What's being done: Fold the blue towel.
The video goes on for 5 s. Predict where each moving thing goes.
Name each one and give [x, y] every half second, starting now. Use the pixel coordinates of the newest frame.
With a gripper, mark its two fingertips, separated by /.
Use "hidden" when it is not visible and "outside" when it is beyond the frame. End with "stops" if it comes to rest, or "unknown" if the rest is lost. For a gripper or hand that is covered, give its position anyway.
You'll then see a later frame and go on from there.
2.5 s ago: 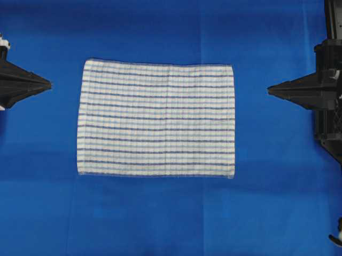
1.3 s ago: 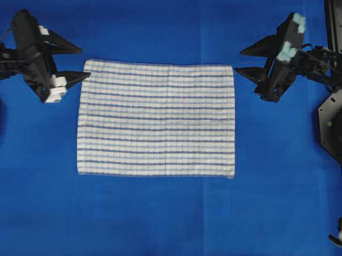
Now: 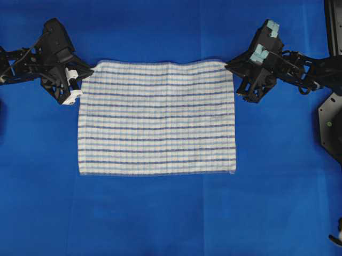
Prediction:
blue-striped white towel: [157, 118] [157, 126] [158, 134] [158, 143] stops
robot's left gripper: [92, 69]/[93, 72] [89, 63]/[91, 66] [87, 93]/[87, 97] [77, 128]/[76, 131] [84, 146]/[84, 150] [86, 137]/[83, 163] [84, 123]/[81, 155] [81, 102]/[85, 130] [85, 104]/[91, 128] [87, 115]/[88, 118] [86, 114]/[86, 117]
robot's right gripper: [227, 69]/[232, 62] [230, 67]/[235, 60] [234, 94]/[237, 86] [243, 131]/[244, 122] [241, 150]/[242, 141] [230, 171]/[234, 142] [234, 162]/[234, 129] [230, 129]/[237, 100] [224, 125]/[234, 99] [226, 122]/[229, 114] [226, 120]/[228, 114]

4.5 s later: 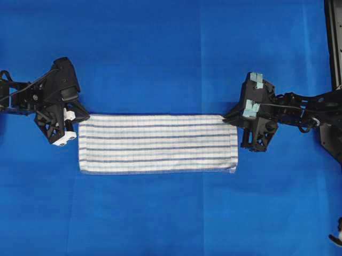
blue-striped white towel: [158, 143] [157, 143] [161, 134] [168, 119] [174, 105] [180, 98] [187, 99] [179, 109] [173, 111] [169, 111] [169, 111]
robot's left gripper: [87, 115]/[88, 118] [86, 114]/[86, 117] [90, 114]/[90, 118] [123, 131]/[123, 135] [168, 152]/[168, 156] [210, 160]/[210, 164] [207, 160]/[207, 164] [179, 162]/[179, 166] [161, 147]/[161, 179] [137, 129]/[137, 162] [115, 87]/[116, 122]
robot's right gripper: [226, 122]/[229, 114] [226, 120]/[228, 114] [230, 117]/[232, 110] [214, 78]/[217, 71] [191, 39]/[195, 32] [194, 30]/[197, 23] [194, 32]/[197, 25] [166, 40]/[168, 33] [151, 49]/[156, 33] [154, 46]/[164, 13] [197, 54]/[208, 18]

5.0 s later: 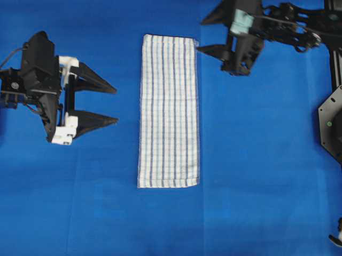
blue-striped white towel: [169, 111] [169, 111] [169, 111] [169, 111] [170, 109] [170, 110] [170, 113] [170, 124] [170, 135] [170, 145] [170, 146]
robot's left gripper: [115, 88]/[116, 122] [121, 60]/[128, 92] [128, 17]/[143, 43] [137, 26]/[151, 48] [144, 36]/[149, 45] [148, 41]/[150, 44] [146, 45]/[148, 48] [143, 98]/[143, 102] [142, 150]/[142, 155] [145, 160]/[145, 164] [142, 166]/[142, 171]
robot's right gripper: [197, 53]/[207, 18] [201, 58]/[212, 23] [192, 46]/[206, 19] [189, 53]/[204, 28] [193, 47]/[198, 39] [192, 49]/[196, 41] [193, 55]/[197, 46] [198, 103]/[201, 94] [200, 145]/[201, 136] [202, 158]/[203, 148] [197, 168]/[198, 158]

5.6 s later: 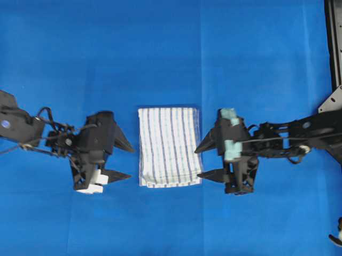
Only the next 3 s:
robot's left gripper: [133, 150]/[129, 178] [108, 121]/[104, 152] [62, 96]/[57, 129] [43, 93]/[39, 124] stops
robot's right gripper: [197, 181]/[199, 147] [223, 140]/[222, 102] [273, 108]/[275, 67] [280, 111]/[282, 73] [277, 111]/[279, 74] stops

